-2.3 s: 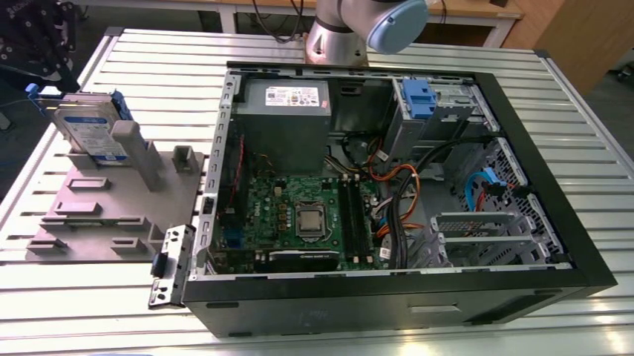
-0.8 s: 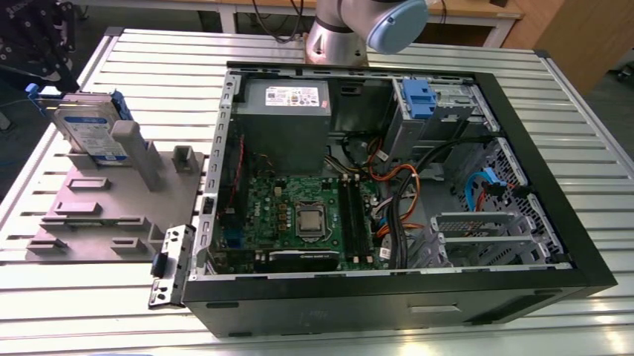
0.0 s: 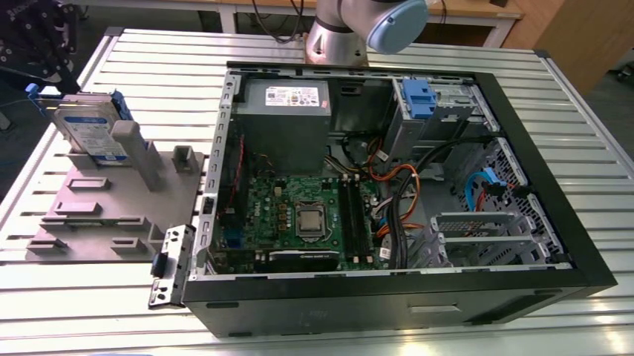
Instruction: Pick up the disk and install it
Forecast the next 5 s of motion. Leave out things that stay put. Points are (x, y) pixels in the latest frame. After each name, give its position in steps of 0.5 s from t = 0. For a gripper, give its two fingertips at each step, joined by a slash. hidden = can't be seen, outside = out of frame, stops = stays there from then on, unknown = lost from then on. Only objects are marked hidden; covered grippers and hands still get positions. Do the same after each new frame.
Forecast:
black two-finger gripper: (75, 93)/(79, 89) (75, 93)/(79, 89) (75, 93)/(79, 89) (75, 93)/(79, 89) (73, 95)/(80, 87) (71, 97)/(82, 85) (66, 100)/(84, 81) (61, 102)/(87, 77) stops

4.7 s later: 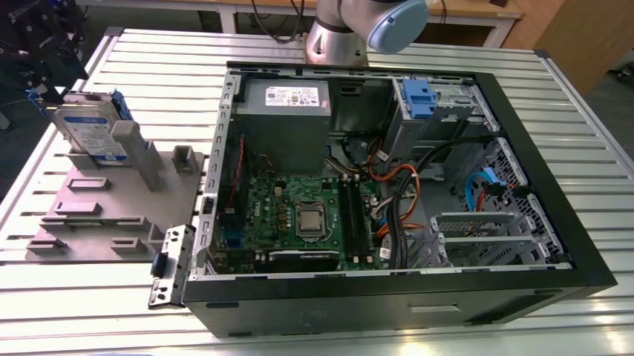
black two-finger gripper: (60, 104)/(86, 77) (63, 105)/(87, 78) (66, 106)/(88, 80) (68, 107)/(90, 81) (70, 109)/(90, 83) (72, 111)/(90, 86) (73, 113)/(91, 88) (75, 114)/(92, 90) (76, 115)/(93, 91) stops

